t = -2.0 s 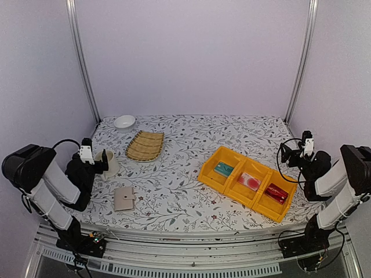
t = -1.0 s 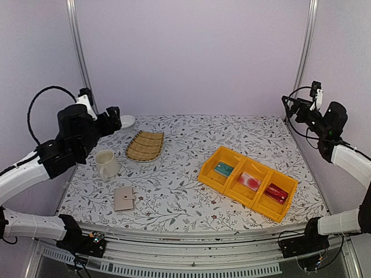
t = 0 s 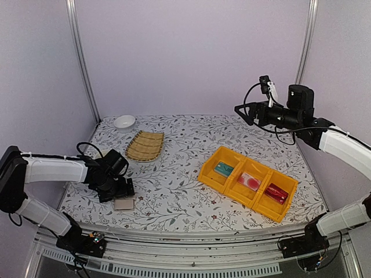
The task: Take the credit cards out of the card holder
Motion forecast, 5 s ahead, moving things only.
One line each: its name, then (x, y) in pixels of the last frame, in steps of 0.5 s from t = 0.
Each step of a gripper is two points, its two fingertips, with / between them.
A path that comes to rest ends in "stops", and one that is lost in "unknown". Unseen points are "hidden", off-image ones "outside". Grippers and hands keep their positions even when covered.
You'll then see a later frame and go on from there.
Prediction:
beige card holder: (124, 199) (132, 200) (141, 207) (146, 207) (147, 204) (146, 200) (145, 198) (149, 191) (178, 150) (185, 167) (182, 168)
robot's left gripper: (113, 199)/(133, 193) (127, 192)/(143, 186) (141, 193)/(143, 192) (148, 192)/(148, 192) (149, 187)/(149, 187) (145, 181)/(145, 181) (144, 178)/(144, 178) (144, 172)/(148, 172) (159, 139)/(164, 156) (174, 158)/(175, 178) (175, 169)/(175, 176)
robot's right gripper: (235, 109)/(250, 106) (232, 108)/(247, 106) (218, 89)/(233, 86) (217, 99)/(232, 96) (193, 133)/(207, 130) (165, 183)/(174, 178) (155, 198)/(157, 194) (161, 188)/(161, 187) (192, 150)/(192, 149) (196, 164)/(196, 162) (193, 165)/(193, 163)

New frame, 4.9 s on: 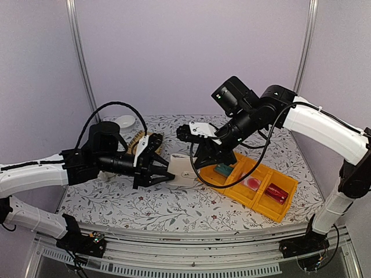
beige card holder: (182, 170) (180, 161) (169, 129) (167, 123) (165, 122) (165, 123) (163, 123) (159, 121) (161, 125) (169, 138) (171, 152)
robot's left gripper: (174, 169)/(174, 177) (174, 161)/(174, 162) (165, 132)/(166, 132) (164, 126)/(166, 126) (163, 126)/(165, 126) (163, 127)/(164, 127) (161, 127)/(163, 127) (151, 128)/(153, 128) (157, 130)/(158, 130) (163, 141)/(164, 142) (165, 155)/(165, 157)
robot's right gripper: (194, 166)/(194, 163) (193, 160)/(192, 137) (187, 107)/(201, 98) (166, 121)/(179, 114) (166, 120)/(176, 115) (170, 122)/(173, 120) (189, 121)/(189, 120) (204, 125)/(213, 115) (162, 132)/(173, 116) (182, 138)/(182, 127) (195, 148)/(189, 136)

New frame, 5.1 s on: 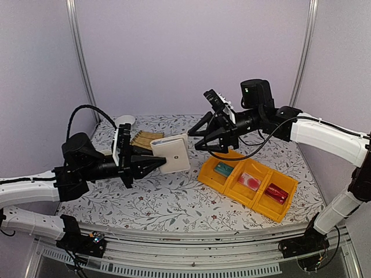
beige card holder: (172, 154) (172, 157) (172, 158) (175, 156) (180, 153) (183, 157) (192, 142) (193, 127) (193, 120) (181, 119) (191, 145)
robot's left gripper: (165, 156)/(165, 158) (164, 159)/(164, 161) (165, 159)/(166, 161) (167, 151)/(168, 160) (156, 150)/(168, 164) (152, 160)/(161, 180) (156, 158)/(163, 175) (177, 143)/(192, 171) (188, 141)/(190, 144) (162, 129)/(164, 131) (182, 152)/(182, 153)
robot's right gripper: (196, 147)/(189, 134) (193, 147)/(190, 131) (187, 157)/(184, 151) (187, 154)/(186, 154) (190, 146)/(190, 146) (188, 150)/(188, 150) (196, 134)/(196, 133) (196, 109)/(195, 109) (194, 106)/(194, 106) (211, 106)/(214, 97) (209, 77)/(221, 75)

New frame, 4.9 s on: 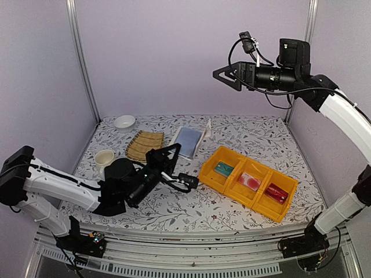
beige card holder: (188, 142) (205, 159) (210, 159) (213, 158) (214, 158) (215, 158) (217, 158) (220, 158) (221, 161) (216, 159) (197, 159)
robot's left gripper: (179, 147)/(179, 148) (187, 156)/(187, 157) (189, 154)/(189, 155) (182, 138)/(191, 161) (184, 125)/(187, 139) (194, 142)/(195, 147) (192, 144)/(192, 144) (195, 143)/(197, 150) (198, 147)/(200, 157) (198, 152)/(198, 153) (174, 156)/(174, 156)
robot's right gripper: (213, 75)/(225, 74) (198, 132)/(202, 129) (196, 144)/(195, 143) (203, 139)/(202, 137) (206, 142)/(205, 140) (204, 142)/(203, 139) (205, 142)/(204, 139) (206, 144)/(205, 142) (206, 149)/(205, 146) (204, 146)/(203, 144) (191, 149)/(196, 127)

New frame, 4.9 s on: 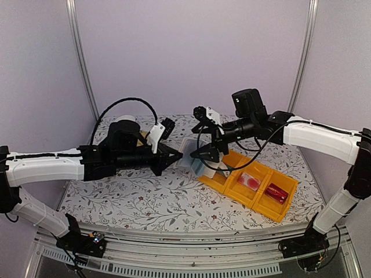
beige card holder: (199, 158) (189, 167) (179, 176) (168, 186) (168, 186) (165, 186) (163, 188) (166, 189) (172, 188) (176, 187) (171, 162)
robot's left gripper: (181, 155)/(181, 155) (160, 166)/(160, 166) (156, 178)/(156, 178) (156, 180)/(159, 180) (157, 180)/(160, 180) (159, 181)/(159, 181) (148, 180)/(157, 180) (145, 185)/(158, 183) (157, 185)/(163, 183) (164, 184)/(164, 184) (164, 157)/(164, 157)
robot's right gripper: (191, 155)/(193, 131) (187, 134)/(197, 123) (169, 169)/(176, 168) (168, 182)/(174, 182) (169, 182)/(174, 182) (171, 182)/(176, 182) (172, 182)/(177, 182) (174, 183)/(179, 182) (174, 182)/(179, 182) (176, 180)/(181, 180) (187, 132)/(194, 129)

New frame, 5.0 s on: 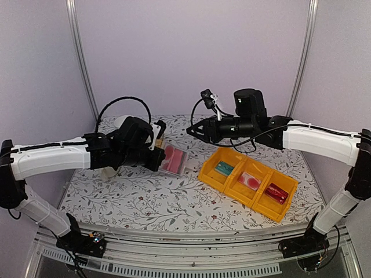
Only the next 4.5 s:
beige card holder: (171, 159) (164, 163) (166, 157) (167, 154) (170, 153) (172, 154) (172, 160) (172, 180) (175, 187) (177, 190)
robot's left gripper: (163, 156)/(163, 156) (149, 167)/(150, 167) (151, 159)/(151, 159) (153, 155)/(153, 155) (155, 152)/(155, 152) (162, 156)/(163, 156) (162, 162)/(163, 163) (156, 180)/(158, 181) (160, 188)/(160, 188) (160, 191)/(160, 190)
robot's right gripper: (187, 132)/(193, 129) (173, 160)/(176, 156) (172, 159)/(171, 156) (170, 159)/(169, 157) (172, 156)/(169, 153) (172, 154)/(170, 152) (171, 159)/(171, 159) (172, 180)/(172, 180) (170, 184)/(171, 184) (175, 185)/(177, 185)

